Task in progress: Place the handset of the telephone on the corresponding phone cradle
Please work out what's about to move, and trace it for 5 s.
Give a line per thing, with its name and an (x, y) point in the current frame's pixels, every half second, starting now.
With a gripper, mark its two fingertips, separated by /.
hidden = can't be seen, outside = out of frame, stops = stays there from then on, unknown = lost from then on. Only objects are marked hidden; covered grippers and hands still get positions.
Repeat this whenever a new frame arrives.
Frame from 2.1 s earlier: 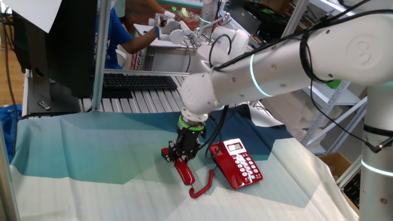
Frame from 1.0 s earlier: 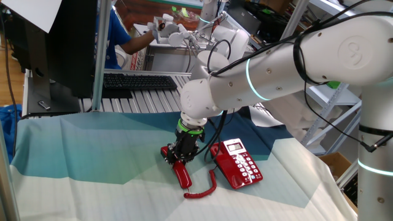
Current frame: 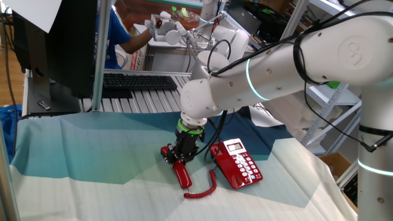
red telephone handset: (177, 167) (175, 166) (173, 166) (173, 166) (173, 166) (173, 166) (173, 167) (174, 167) (177, 164) (180, 161) (184, 160)
black robot gripper: (170, 166)/(180, 162) (169, 166)/(179, 162) (166, 165)/(178, 162) (165, 163)/(178, 160) (163, 161)/(179, 158) (161, 159)/(179, 156) (163, 159)/(178, 157) (165, 160)/(177, 157) (168, 157)/(180, 155) (170, 155)/(183, 152) (174, 153)/(187, 150)

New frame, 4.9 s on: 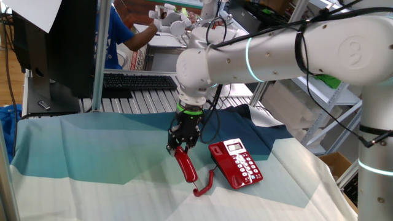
red telephone handset: (184, 160) (187, 157) (190, 153) stops
black robot gripper: (173, 153)/(187, 151) (177, 150)/(190, 148) (181, 145)/(194, 143) (182, 144)/(195, 142) stops

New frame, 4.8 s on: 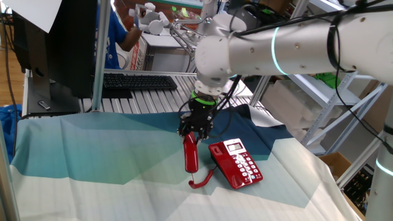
red telephone handset: (190, 150) (193, 150) (199, 152) (205, 153) (211, 154) (217, 154) (224, 155) (230, 155) (232, 153) (231, 155) (229, 156)
black robot gripper: (184, 141)/(197, 142) (185, 142)/(199, 142) (191, 144)/(204, 143) (196, 145)/(208, 144) (202, 146)/(214, 144) (209, 148)/(221, 145) (216, 149)/(228, 146) (221, 150)/(233, 146) (224, 148)/(236, 144) (222, 149)/(235, 145) (220, 150)/(233, 147)

